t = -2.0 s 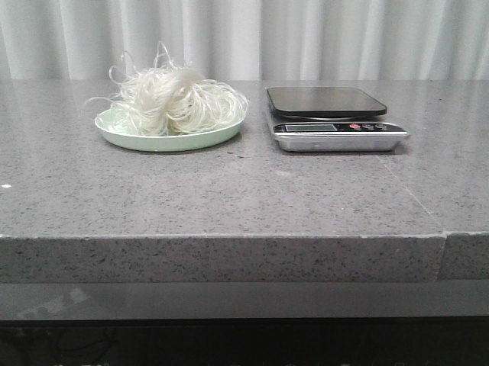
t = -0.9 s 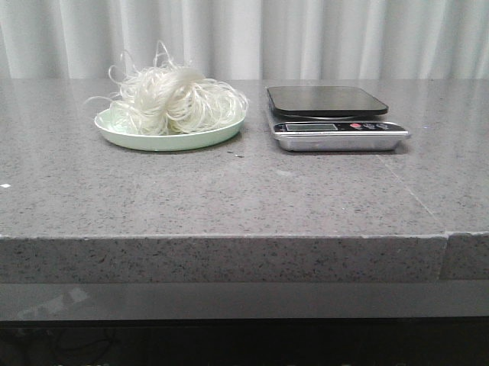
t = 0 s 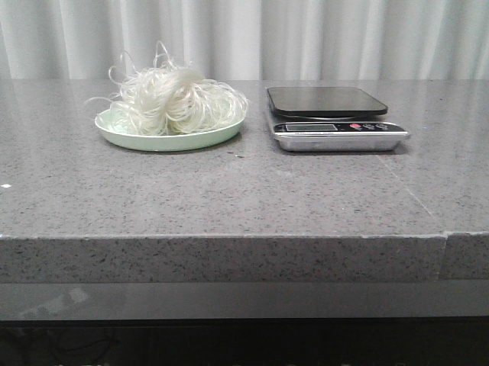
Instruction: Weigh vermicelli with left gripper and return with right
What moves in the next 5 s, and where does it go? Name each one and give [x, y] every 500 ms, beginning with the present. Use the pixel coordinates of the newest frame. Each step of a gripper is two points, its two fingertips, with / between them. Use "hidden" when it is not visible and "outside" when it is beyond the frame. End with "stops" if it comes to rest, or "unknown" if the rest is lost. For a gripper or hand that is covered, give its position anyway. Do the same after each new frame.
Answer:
white vermicelli bundle: [176, 102] [176, 102] [176, 102] [176, 102] [176, 102] [176, 102] [176, 104] [175, 95] [192, 49] [263, 13] [322, 53]
left gripper: outside outside outside outside [65, 9]/[112, 19] [158, 45]/[197, 58] [168, 85]/[204, 97] [169, 72]/[192, 79] outside outside [310, 18]/[332, 20]

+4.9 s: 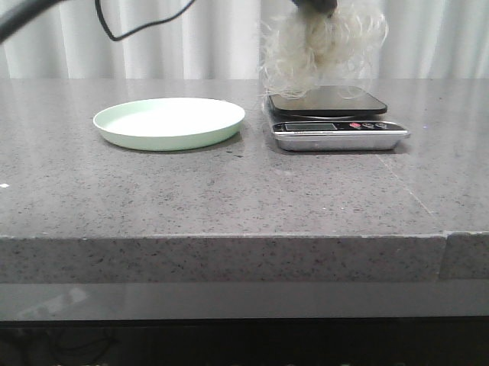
white vermicelli bundle: [320, 47] [327, 71] [327, 71] [327, 71] [327, 71] [327, 71] [327, 71] [327, 71] [327, 73] [294, 57] [241, 31]
left gripper: [312, 17]/[329, 17] [303, 23]/[344, 31] outside outside outside outside outside outside outside outside outside
right gripper: outside outside outside outside outside outside [383, 12]/[441, 9] [313, 26]/[360, 26] [303, 44]/[342, 38] outside outside

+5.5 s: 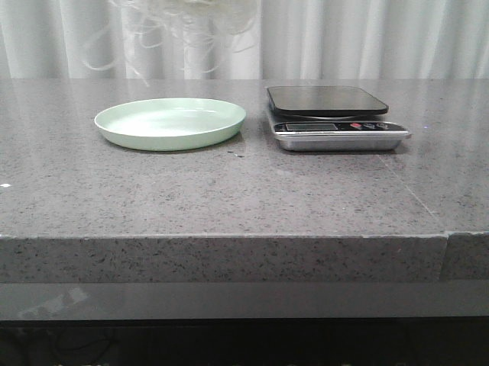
white vermicelli bundle: [189, 6] [177, 85] [174, 99] stops
right gripper: outside [156, 37]/[186, 36] [162, 10]/[205, 10] outside outside outside outside outside outside outside outside

